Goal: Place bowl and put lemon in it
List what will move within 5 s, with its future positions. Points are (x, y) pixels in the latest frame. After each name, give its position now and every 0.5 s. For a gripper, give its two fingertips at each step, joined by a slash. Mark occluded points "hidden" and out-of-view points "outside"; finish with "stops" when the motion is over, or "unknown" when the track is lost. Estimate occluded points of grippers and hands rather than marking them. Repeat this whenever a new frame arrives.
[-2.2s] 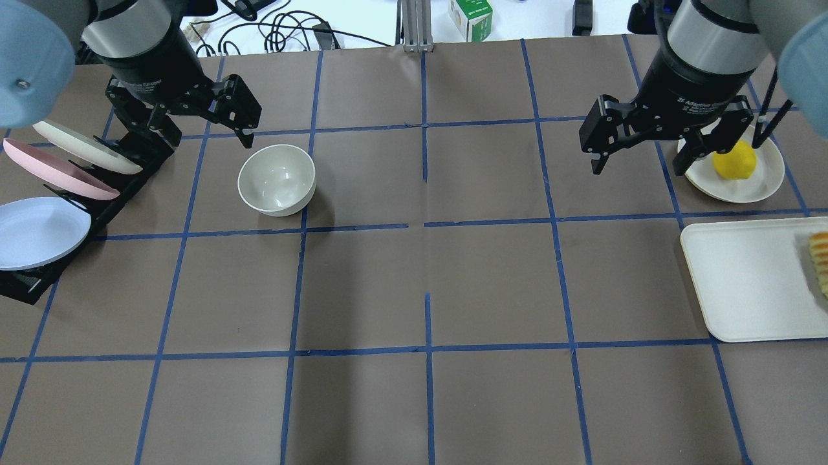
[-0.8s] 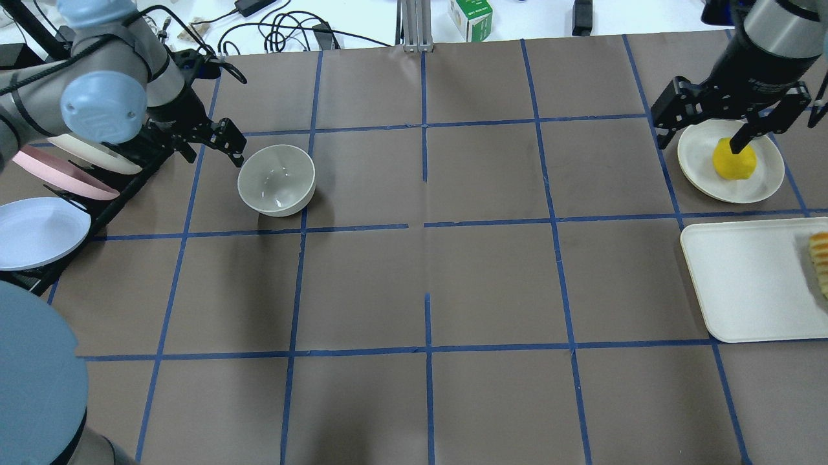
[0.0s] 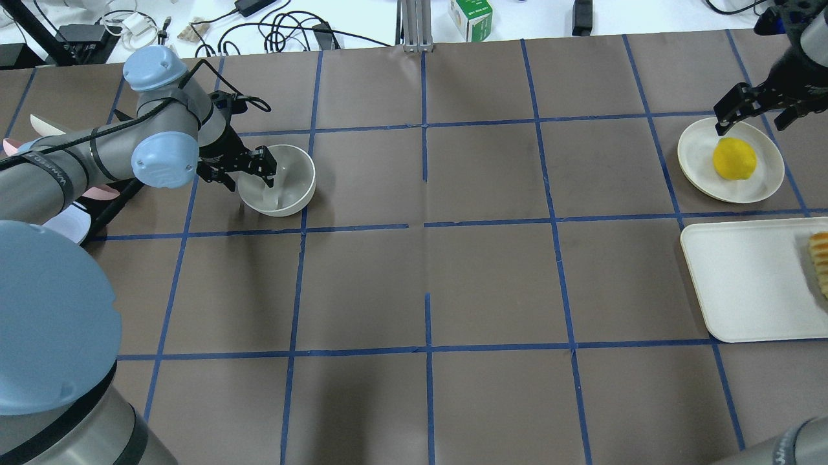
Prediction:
white bowl: (277, 180) (280, 179) (289, 174) (315, 174) (378, 186) (405, 195) (408, 202) (411, 208) stops
yellow lemon: (735, 159) (735, 159) (735, 159) (735, 160) (736, 163) (717, 158) (686, 148) (654, 137) (575, 147) (494, 161) (449, 184)
robot's left gripper: (234, 187)/(271, 183) (256, 187)/(261, 187) (257, 182)/(257, 182) (282, 175)/(282, 175) (346, 184)/(346, 184) (381, 201)/(381, 201) (380, 208)/(390, 208) (336, 183)/(379, 184) (257, 147)/(310, 148) (217, 137)/(278, 136) (206, 150)/(267, 147)
robot's right gripper: (721, 131)/(776, 126) (725, 137)/(774, 126) (726, 147)/(771, 137) (716, 156)/(757, 149) (716, 163)/(748, 158) (727, 165)/(755, 160) (711, 149)/(742, 147) (643, 135)/(677, 137) (555, 140)/(589, 145) (476, 158)/(510, 165) (423, 183)/(456, 188)

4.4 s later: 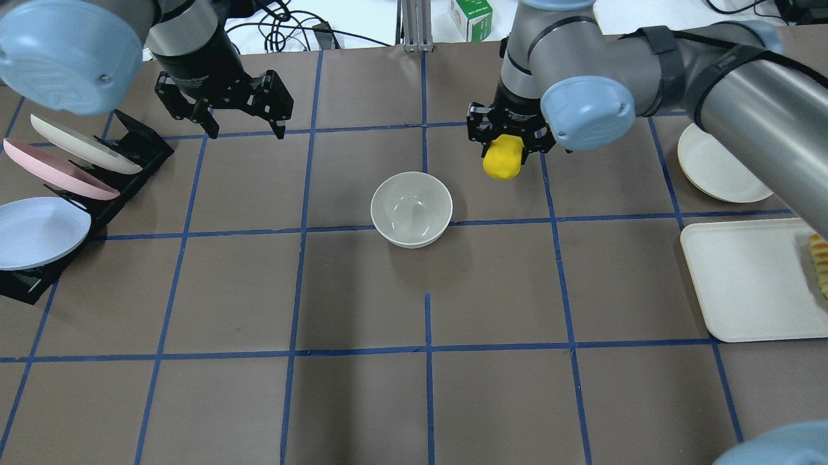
yellow lemon: (502, 158) (456, 180) (414, 202) (412, 209) stops
robot's left gripper: (221, 135)/(281, 135) (206, 148)/(267, 146) (203, 152)/(263, 149) (201, 152)/(261, 149) (200, 149)/(261, 146) (194, 141)/(257, 139) (188, 150)/(253, 148) (190, 153)/(254, 151) (193, 160)/(256, 158) stops
robot's right gripper: (488, 154)/(522, 161) (431, 179)/(464, 184) (399, 199)/(431, 201) (398, 207)/(428, 209) (396, 210)/(434, 211) (400, 189)/(448, 191) (471, 159)/(529, 165) (555, 164)/(622, 171) (582, 181)/(653, 184) stops

